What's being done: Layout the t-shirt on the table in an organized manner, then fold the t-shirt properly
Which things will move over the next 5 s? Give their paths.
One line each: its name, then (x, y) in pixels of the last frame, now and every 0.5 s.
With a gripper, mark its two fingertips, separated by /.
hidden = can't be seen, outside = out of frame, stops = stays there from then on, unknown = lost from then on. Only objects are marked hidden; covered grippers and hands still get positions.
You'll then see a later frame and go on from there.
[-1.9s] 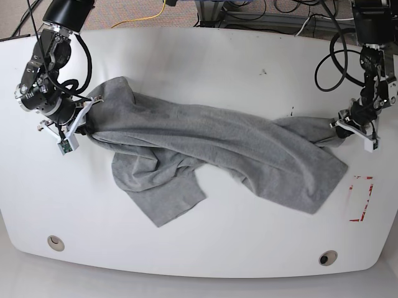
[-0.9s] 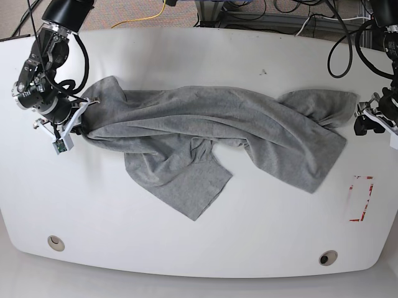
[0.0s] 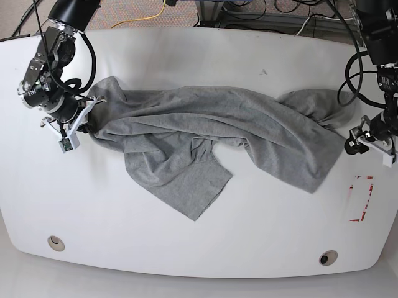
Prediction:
grey t-shirt: (210, 137) (210, 137) (210, 137) (210, 137) (212, 137) (214, 137) (216, 138) (223, 147) (227, 202) (224, 273) (200, 245)
robot's left gripper: (366, 148)/(353, 155) (351, 147)/(338, 154) (343, 148)/(338, 151) (341, 149)/(338, 151) (339, 153)/(338, 154) (343, 174)/(342, 174) (357, 196)/(356, 196) (358, 217)/(357, 217) outside outside outside
robot's right gripper: (93, 131)/(92, 131) (92, 131)/(91, 132) (92, 131)/(91, 132) (93, 131)/(91, 132) (93, 131)/(92, 132) (91, 132)/(89, 133) (97, 120)/(95, 121) (91, 146)/(89, 147) (49, 231)/(47, 232) outside (25, 244)/(23, 244)

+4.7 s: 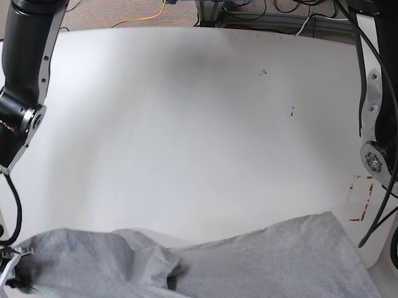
grey t-shirt: (215, 273) (190, 220) (199, 173) (199, 159) stops
robot's left gripper: outside (390, 292)/(389, 292) (371, 192)/(370, 193) (371, 154)/(370, 155) (362, 166)/(361, 166) (347, 164)/(346, 164) (347, 165)/(346, 165) (346, 165)/(345, 165) (341, 165)/(340, 165) stops
robot's right gripper: (18, 290)/(16, 290) (42, 202)/(40, 202) (76, 137)/(74, 138) (84, 119)/(82, 120) (92, 123)/(90, 123) (94, 124)/(91, 125) (89, 116)/(58, 118) (98, 88)/(71, 83) (107, 87)/(84, 80) (118, 89)/(101, 84) (112, 79)/(110, 78)

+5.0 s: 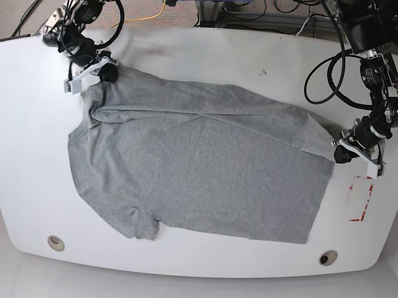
grey t-shirt: (198, 158) (193, 149) (193, 150) (193, 164) (192, 176) (191, 178) (190, 175) (194, 155) (193, 137) (189, 145) (185, 156)
robot's left gripper: (341, 165)/(340, 165) (342, 164)/(341, 164) (343, 171)/(342, 171) (345, 191)/(344, 191) (345, 216)/(344, 216) (339, 216)/(338, 216) (340, 214)/(339, 214) (340, 167)/(339, 167) (351, 140)/(350, 140) (333, 183)/(332, 183) (325, 184)/(324, 184)
robot's right gripper: (112, 80)/(110, 79) (109, 61)/(107, 61) (102, 74)/(101, 74) (93, 102)/(91, 102) (78, 138)/(76, 138) (76, 148)/(75, 148) (79, 132)/(77, 132) (97, 81)/(96, 81) (93, 51)/(92, 52) (83, 98)/(81, 99) (92, 110)/(91, 110)

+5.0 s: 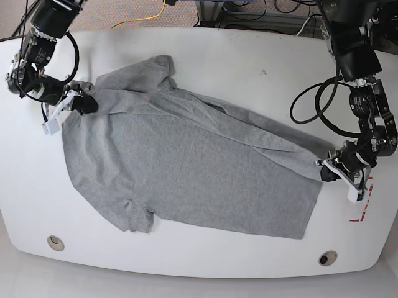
robot's left gripper: (325, 184)/(324, 184) (333, 187)/(332, 187) (341, 187)/(340, 187) (340, 185)/(339, 185) stops
robot's right gripper: (92, 110)/(91, 110) (92, 119)/(85, 119) (94, 99)/(73, 101) (115, 73)/(95, 72) (121, 85)/(101, 85) (119, 94)/(100, 93) (125, 91)/(107, 90) (130, 93)/(113, 92) (142, 89)/(130, 90) (136, 87)/(135, 87) (133, 73)/(133, 73)

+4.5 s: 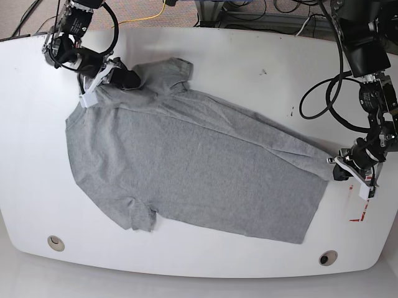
grey t-shirt: (188, 156) (187, 162) (186, 168) (181, 199) (203, 253) (221, 266) (217, 232) (210, 180) (207, 133) (213, 113) (214, 122)
robot's left gripper: (338, 182)/(337, 182) (338, 182)/(337, 182) (330, 208)/(329, 208) (347, 275)/(346, 276) outside outside (373, 278)/(372, 278) (354, 177)/(353, 177) (354, 98)/(353, 98) (349, 57)/(348, 56) (357, 81)/(356, 81)
robot's right gripper: (136, 87)/(135, 87) (133, 73)/(133, 73) (103, 119)/(103, 119) (73, 202)/(72, 202) outside outside (38, 198)/(37, 198) (79, 113)/(79, 113) (98, 68)/(98, 68) (103, 58)/(102, 59) (101, 75)/(101, 75)

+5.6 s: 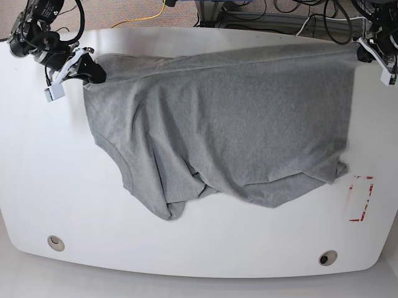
grey t-shirt: (216, 124) (216, 142) (221, 191) (196, 261) (175, 271) (183, 238) (198, 175) (209, 136) (214, 128) stops
robot's left gripper: (360, 65)/(359, 65) (363, 129)/(362, 129) (341, 251)/(340, 250) outside outside (359, 296)/(357, 296) (351, 173)/(350, 173) (361, 100)/(360, 100) (373, 83)/(372, 83) (373, 91)/(372, 91) (373, 88)/(372, 88)
robot's right gripper: (101, 82)/(100, 82) (90, 129)/(89, 129) (55, 200)/(54, 201) outside outside (9, 216)/(8, 216) (61, 119)/(60, 119) (86, 69)/(86, 70) (88, 62)/(87, 63) (89, 68)/(88, 68) (95, 58)/(94, 58)

